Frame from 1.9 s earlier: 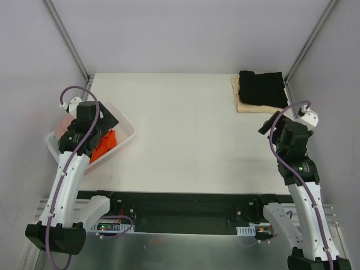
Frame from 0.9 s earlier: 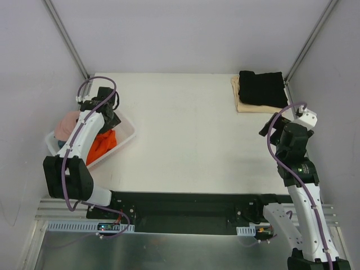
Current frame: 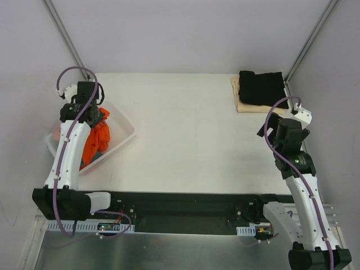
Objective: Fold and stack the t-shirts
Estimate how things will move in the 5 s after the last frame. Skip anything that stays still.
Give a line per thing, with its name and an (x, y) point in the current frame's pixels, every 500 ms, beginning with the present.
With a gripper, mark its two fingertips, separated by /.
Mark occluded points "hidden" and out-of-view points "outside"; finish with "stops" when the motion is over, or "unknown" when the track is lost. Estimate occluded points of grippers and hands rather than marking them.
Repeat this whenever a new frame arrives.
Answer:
orange t-shirt: (93, 137) (94, 125) (107, 96) (161, 83) (202, 108) (205, 127) (200, 137) stops
robot's left gripper: (93, 121)/(94, 120) (79, 89)/(80, 88) (86, 53)/(87, 52) (162, 40)/(163, 40) (194, 69)/(194, 69) (163, 120)/(182, 117) (175, 108)/(194, 109) (197, 117)/(209, 124) (199, 121)/(204, 124) (196, 124)/(197, 124) (184, 120)/(184, 120)
robot's right gripper: (265, 126)/(286, 137) (266, 126)/(286, 137) (268, 125)/(288, 136) (268, 125)/(288, 135) (269, 127)/(289, 139) (246, 135)/(265, 142) (216, 153)/(233, 159) (217, 155)/(232, 163) (220, 154)/(236, 163) (223, 148)/(238, 157) (216, 150)/(227, 157)

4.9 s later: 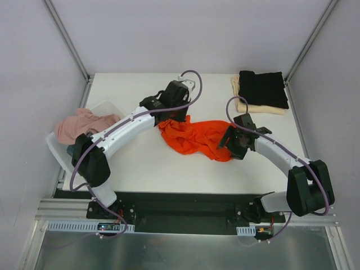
orange t-shirt: (200, 137) (202, 138) (202, 139) (196, 134) (214, 116) (217, 128) (213, 144) (209, 152) (210, 150) (213, 144) (217, 140)
robot's left gripper: (185, 117)/(185, 117) (179, 130)/(179, 130) (173, 127)/(174, 127) (162, 106)/(163, 107) (116, 79)/(116, 79) (142, 58)/(143, 58) (148, 97)/(167, 98) (150, 124)/(171, 123) (155, 148)/(174, 147) (159, 134)/(177, 131) (163, 132)/(181, 129)
robot's right gripper: (217, 148)/(229, 156) (216, 150)/(219, 152) (221, 146)/(221, 146) (235, 117)/(235, 117) (308, 72)/(308, 72) (326, 47)/(326, 47) (237, 94)/(256, 96) (233, 125)/(252, 129) (227, 149)/(244, 154) (235, 128)/(252, 133) (240, 121)/(259, 126)

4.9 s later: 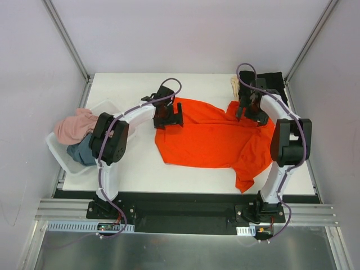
orange t-shirt: (217, 140) (217, 140) (218, 140) (215, 143) (211, 145) (211, 145) (211, 145) (211, 145) (209, 146) (205, 146) (206, 144)
robot's left gripper: (166, 128)/(183, 125) (157, 152)/(172, 147) (165, 153)/(166, 153) (153, 158)/(153, 158) (166, 146)/(180, 146) (148, 155)/(168, 151) (154, 159)/(163, 153) (163, 154)/(164, 154) (150, 166)/(150, 165) (130, 174)/(130, 174) (131, 166)/(150, 159)
robot's right gripper: (240, 121)/(258, 125) (238, 135)/(257, 141) (241, 133)/(260, 139) (241, 135)/(260, 141) (244, 135)/(263, 141) (244, 138)/(264, 144) (243, 138)/(262, 144) (243, 140)/(262, 146) (240, 143)/(260, 149) (235, 165)/(254, 170) (236, 147)/(254, 152)

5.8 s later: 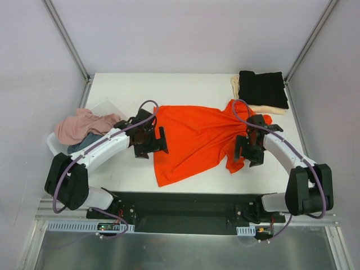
robot's left gripper: (150, 157)/(168, 152) (150, 157)/(168, 153) (149, 157)/(168, 153) (149, 159)/(168, 155) (162, 152)/(181, 150) (161, 149)/(179, 147) (160, 139)/(177, 137) (158, 141)/(177, 140) (143, 170)/(162, 165) (141, 168)/(153, 161) (150, 161)/(155, 158)
robot's right gripper: (235, 162)/(250, 165) (239, 165)/(241, 165) (245, 165)/(246, 165) (214, 174)/(231, 168) (239, 163)/(253, 168) (248, 165)/(253, 167) (267, 155)/(280, 161) (264, 156)/(281, 168) (265, 160)/(282, 175) (263, 164)/(280, 179) (263, 168)/(278, 184)

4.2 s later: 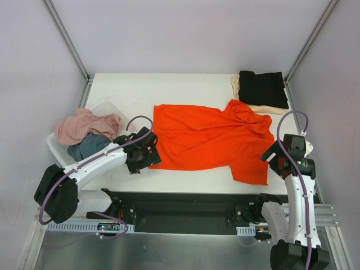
orange t-shirt: (214, 141) (214, 141) (214, 141) (214, 141) (214, 141) (214, 141) (214, 141) (214, 141) (214, 141) (215, 140) (226, 130)
robot's left gripper: (141, 171)/(158, 164) (144, 166)/(153, 161) (151, 161)/(155, 158) (149, 166)/(154, 162) (146, 172)/(152, 168) (146, 170)/(152, 167) (150, 166)/(152, 165) (149, 166)/(150, 166) (149, 164)/(149, 164) (148, 162)/(148, 162) (145, 129)/(145, 128)
robot's right gripper: (265, 160)/(282, 175) (263, 164)/(280, 179) (264, 168)/(278, 185) (262, 168)/(276, 185) (261, 167)/(275, 183) (261, 166)/(276, 182) (261, 167)/(276, 182) (261, 173)/(275, 189) (253, 175)/(265, 191) (259, 180)/(260, 181) (284, 137)/(284, 137)

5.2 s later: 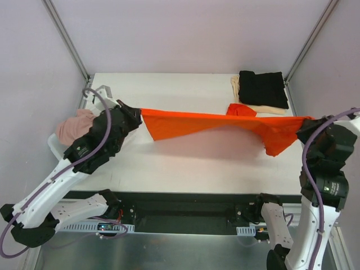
orange t-shirt: (231, 125) (233, 125) (220, 135) (209, 150) (206, 155) (204, 160) (204, 163) stops
robot's left gripper: (138, 108)/(138, 108) (107, 72)/(107, 72) (128, 56)/(128, 56) (158, 103)/(158, 103) (158, 104)/(159, 104) (150, 112)/(151, 112) (147, 120)/(161, 120) (159, 117)/(178, 117) (156, 125)/(174, 125) (155, 127)/(173, 127) (154, 128)/(171, 127)
robot's right gripper: (308, 120)/(308, 120) outside (326, 71)/(327, 71) (254, 110)/(255, 110) (253, 114)/(254, 114) (251, 143)/(253, 143) (242, 161)/(259, 167) (259, 148)/(275, 157) (268, 152)/(276, 157) (263, 148)/(269, 152) (260, 147)/(261, 148)

